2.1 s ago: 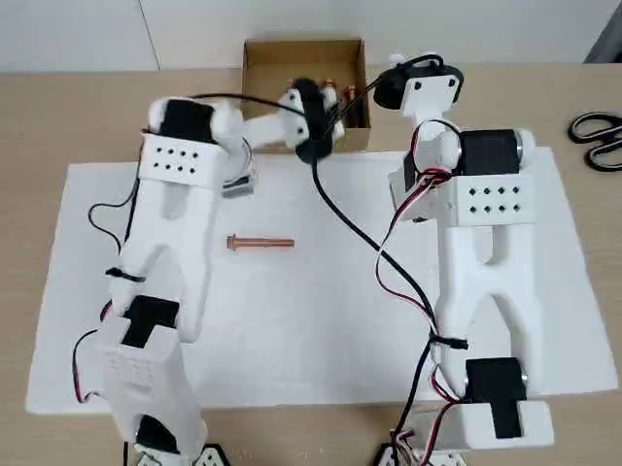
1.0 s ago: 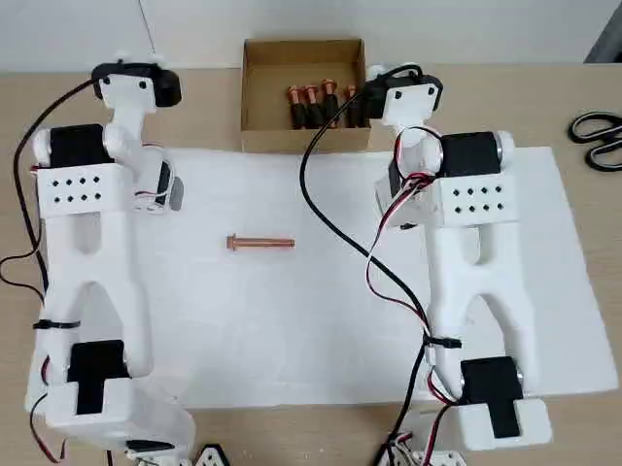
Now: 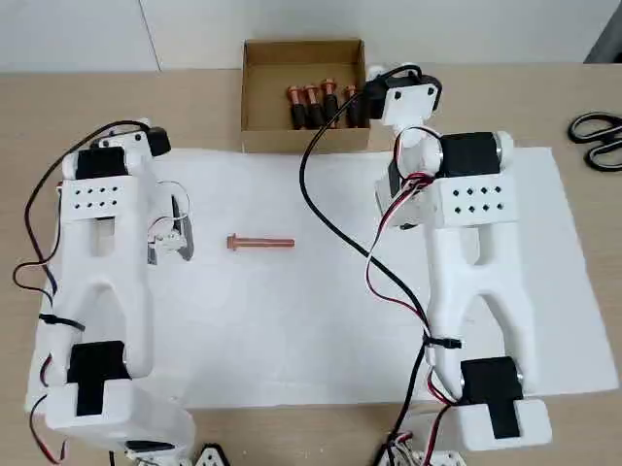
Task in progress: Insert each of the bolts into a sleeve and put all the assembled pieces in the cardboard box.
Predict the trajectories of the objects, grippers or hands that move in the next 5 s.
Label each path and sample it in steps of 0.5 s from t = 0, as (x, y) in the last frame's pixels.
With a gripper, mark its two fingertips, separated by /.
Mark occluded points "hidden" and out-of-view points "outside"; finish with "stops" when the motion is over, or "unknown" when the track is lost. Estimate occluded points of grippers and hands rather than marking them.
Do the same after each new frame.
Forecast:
copper bolt: (260, 243) (260, 243) (260, 243) (260, 243) (260, 243) (259, 246) (258, 252) (256, 257) (247, 255) (231, 250) (225, 246)
left gripper: (188, 259)/(153, 263) (206, 251)/(170, 259) (229, 248)/(193, 262) (241, 244)/(210, 264) (249, 237)/(224, 261) (252, 236)/(232, 258) (251, 241)/(237, 257) (250, 245)/(241, 256) (245, 241)/(236, 247) (238, 233)/(226, 233) (234, 229)/(221, 227)

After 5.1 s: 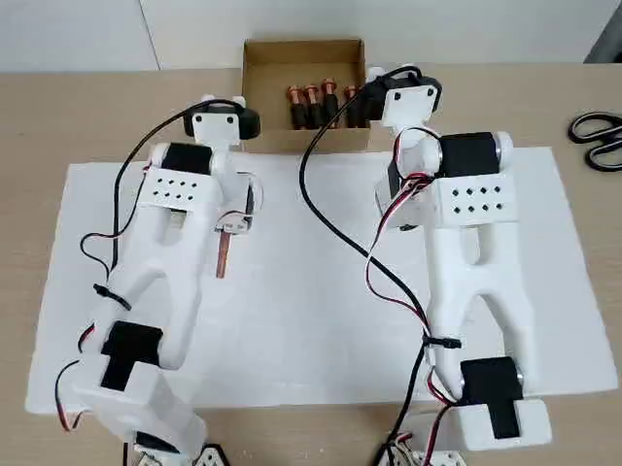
copper bolt: (224, 246) (224, 220) (222, 211) (225, 194) (224, 162) (244, 135) (294, 112) (282, 106) (297, 101) (319, 95) (309, 136)
black sleeve: (408, 216) hidden (431, 224) hidden (363, 236) (357, 242) (331, 254) (327, 253) (327, 248) stops
left gripper: (233, 228)/(221, 226) (231, 202)/(219, 200) (230, 191)/(217, 189) (232, 175)/(219, 174) (232, 139)/(217, 138) (253, 111)/(237, 110) (305, 91)/(287, 87) (293, 88)/(272, 85) (309, 83)/(287, 80) (332, 77)/(310, 75) (321, 121)/(299, 118)
right gripper: (398, 216)/(418, 213) (406, 211)/(429, 208) (417, 230)/(443, 223) (398, 222)/(421, 216) (351, 242)/(373, 234) (343, 240)/(368, 236) (317, 254)/(340, 246) (314, 253)/(337, 244) (313, 247)/(337, 238) stops

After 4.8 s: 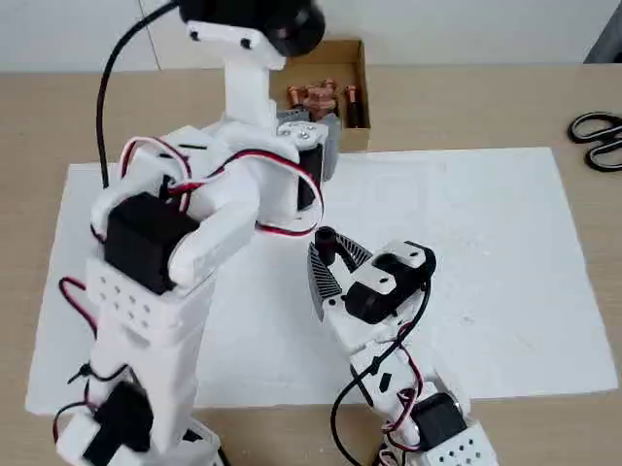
copper bolt: (317, 129) (297, 145) (294, 149) (313, 170) (322, 185) (322, 187) (323, 190) (323, 195) (320, 201) stops
left gripper: (330, 115)/(307, 111) (308, 131)/(286, 128) (303, 133)/(283, 132) (323, 156)/(303, 153) (333, 171)/(314, 168) (333, 173)/(315, 170) (335, 177)/(316, 174) (335, 182)/(315, 179) (330, 189)/(310, 186) stops

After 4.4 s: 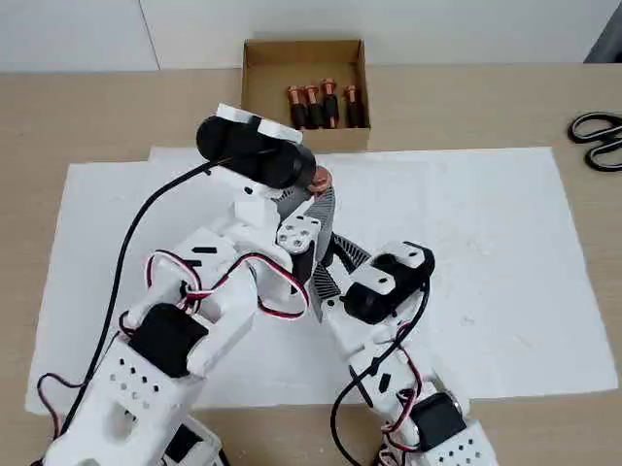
copper bolt: (320, 201) (319, 200) (318, 200) (317, 199) (319, 210) (321, 220) (320, 228) (320, 236) (319, 240) (322, 238) (324, 243)
left gripper: (330, 189)/(310, 186) (329, 189)/(309, 186) (328, 188)/(308, 185) (327, 187)/(307, 184) (328, 199)/(309, 196) (330, 210)/(311, 207) (329, 218)/(310, 215) (328, 226)/(309, 223) (327, 231)/(308, 227) (324, 231)/(296, 214) (279, 207)/(246, 192)

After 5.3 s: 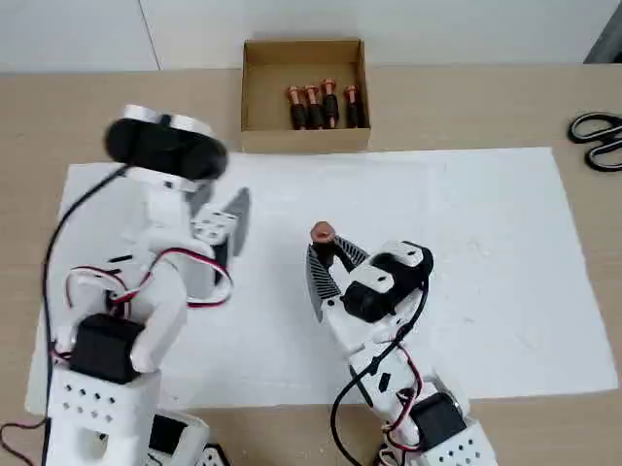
copper bolt: (325, 248) (356, 209) (375, 186) hidden hidden hidden hidden hidden (271, 112) stops
black sleeve: (325, 249) (356, 212) (375, 189) hidden hidden hidden hidden hidden (273, 118) stops
left gripper: (246, 188)/(211, 179) (222, 208)/(188, 202) (208, 221)/(176, 217) (210, 225)/(178, 221) (210, 227)/(179, 221) (210, 228)/(179, 222) (211, 228)/(179, 223) (205, 213)/(172, 209) (198, 210)/(164, 207) (192, 224)/(157, 224) (198, 238)/(167, 239)
right gripper: (310, 247)/(335, 237) (343, 209)/(368, 202) (341, 154)/(363, 149) (285, 74)/(304, 69) (262, 69)/(280, 64) (255, 81)/(275, 75) (255, 91)/(277, 84) (276, 43)/(306, 34) (331, 14)/(381, 4) (419, 35)/(494, 27) (430, 150)/(486, 140)

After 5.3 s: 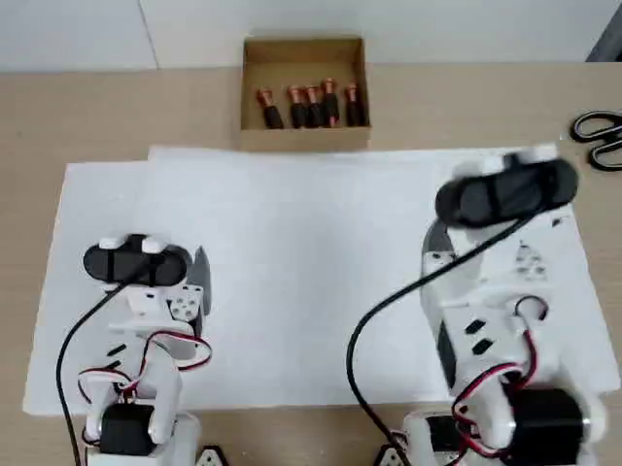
left gripper: (201, 247)/(172, 248) (205, 256)/(179, 255) (209, 265)/(185, 262) (211, 270)/(190, 267) stops
right gripper: (436, 219)/(481, 208) (434, 238)/(472, 230) (432, 257)/(462, 253) (431, 272)/(455, 268) (431, 279)/(452, 274) stops

